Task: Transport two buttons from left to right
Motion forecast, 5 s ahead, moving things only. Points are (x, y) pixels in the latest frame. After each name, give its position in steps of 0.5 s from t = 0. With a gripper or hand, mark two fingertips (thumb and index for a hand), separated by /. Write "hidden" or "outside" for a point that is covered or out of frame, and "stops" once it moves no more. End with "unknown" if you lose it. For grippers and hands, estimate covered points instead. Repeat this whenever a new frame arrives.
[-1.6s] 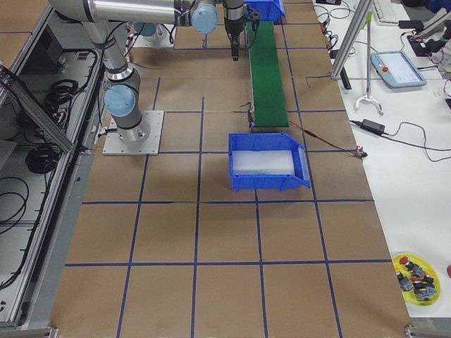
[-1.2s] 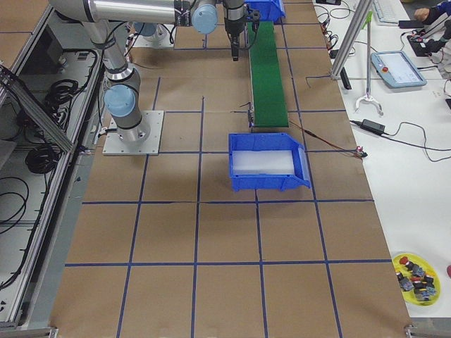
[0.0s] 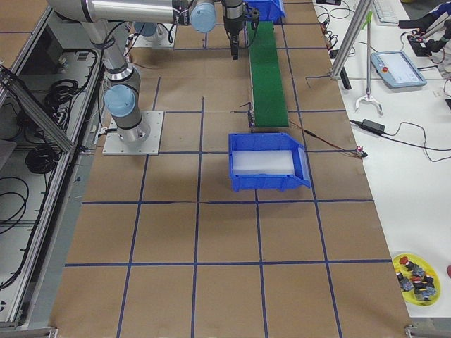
robot's left gripper: outside outside outside outside outside outside/(247, 6) (245, 6)/(245, 13) (246, 8)/(245, 14) (246, 8)/(246, 11) outside/(247, 2) outside

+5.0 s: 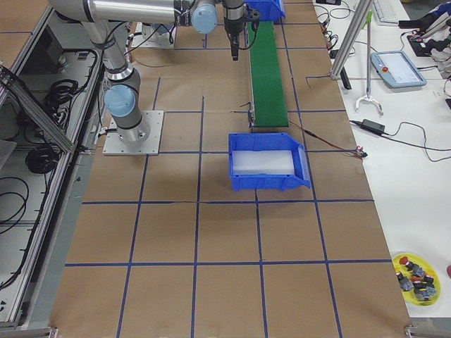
yellow-capped push button: hidden hidden hidden hidden hidden (260, 31) (260, 34) (261, 37) (261, 40) (261, 43) (261, 45)
robot's left gripper: outside outside outside (258, 11)/(259, 15) (259, 28)/(260, 31) (258, 30)/(260, 35) (261, 19)/(264, 28) (262, 1)/(265, 10) outside outside outside

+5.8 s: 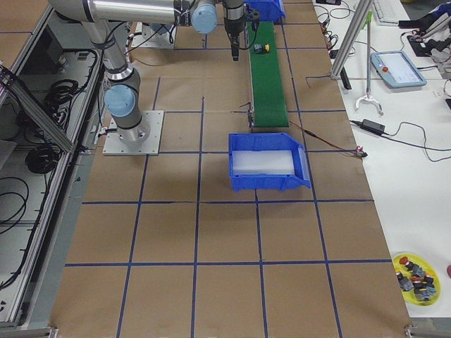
yellow-capped push button: (261, 49) (262, 52) (262, 55) (263, 58) (263, 61) (263, 64) (264, 67) (264, 70) (264, 73) (265, 77) (265, 80)
robot's left gripper: (255, 2)/(256, 10) (255, 5)/(256, 13) (256, 8)/(257, 12) (259, 2)/(259, 5) outside outside outside (263, 6)/(264, 10) (260, 18)/(261, 22) (258, 25)/(259, 29) (259, 19)/(261, 26)
robot's right gripper: (236, 46)/(236, 60) (236, 46)/(236, 61) (236, 46)/(236, 61) (236, 46)/(236, 61) (236, 46)/(236, 61) (236, 46)/(236, 61) (236, 46)/(236, 61) (236, 46)/(236, 61) (237, 47)/(236, 61) (243, 52)/(243, 66) (254, 57)/(254, 71)

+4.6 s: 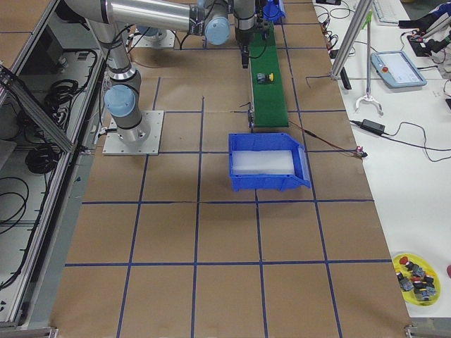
yellow-capped push button: (265, 77) (265, 80) (266, 83) (266, 86) (267, 89) (267, 92) (267, 102) (267, 120) (266, 137) (262, 152) (258, 160)
human hand: outside outside outside outside outside outside outside outside (416, 6)/(410, 9) (412, 4)/(407, 6) (409, 1)/(403, 3)
robot's left gripper: (258, 25)/(258, 29) (259, 16)/(261, 24) (255, 2)/(257, 10) outside outside stops
robot's right gripper: (245, 53)/(245, 67) (256, 57)/(256, 72) (268, 66)/(268, 80) (268, 75)/(268, 89) (265, 84)/(265, 97) (265, 89)/(265, 99) (273, 91)/(274, 97) (277, 105)/(277, 113) (267, 137)/(269, 145) (260, 151)/(262, 159) (257, 160)/(259, 168)

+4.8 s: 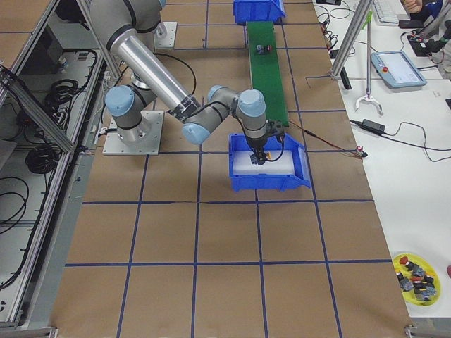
yellow-capped push button: (259, 158) (257, 163) (256, 166) stops
red-capped push button: (264, 49) (264, 52) (264, 54) (264, 57) (265, 59) (265, 62) (266, 64) (266, 66) (266, 69) (267, 73) (267, 76)
human hand: (409, 1)/(404, 3) (408, 1)/(402, 4) (408, 1)/(402, 4) (408, 1)/(402, 4) (409, 5)/(405, 8) (411, 9)/(407, 14) (412, 14)/(410, 20) (413, 14)/(411, 20) (412, 11)/(409, 17) (411, 7)/(407, 12) (410, 4)/(405, 8)
robot's right gripper: (258, 156)/(260, 165) (256, 163)/(258, 171) (253, 162)/(255, 170) (255, 155)/(259, 172) (262, 142)/(266, 160) (272, 110)/(274, 128) (271, 70)/(274, 84) (263, 55)/(265, 68) (264, 58)/(266, 71) (265, 61)/(266, 74) (266, 63)/(267, 75)

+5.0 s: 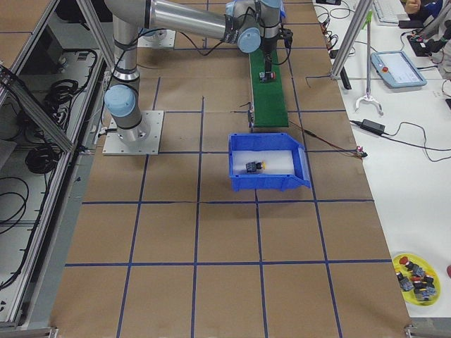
red-capped push button: (267, 76) (268, 79) (268, 82) (268, 85) (269, 88) (271, 88) (274, 95) (274, 111) (276, 136) (279, 154) (281, 162)
robot's right gripper: (266, 63)/(267, 76) (267, 67)/(268, 80) (268, 72)/(269, 85) (263, 79)/(264, 92) (263, 83)/(263, 94) (267, 87)/(267, 92) (271, 90)/(271, 97) (268, 114)/(268, 121) (267, 137)/(269, 145) (272, 153)/(274, 161) (273, 161)/(276, 169)

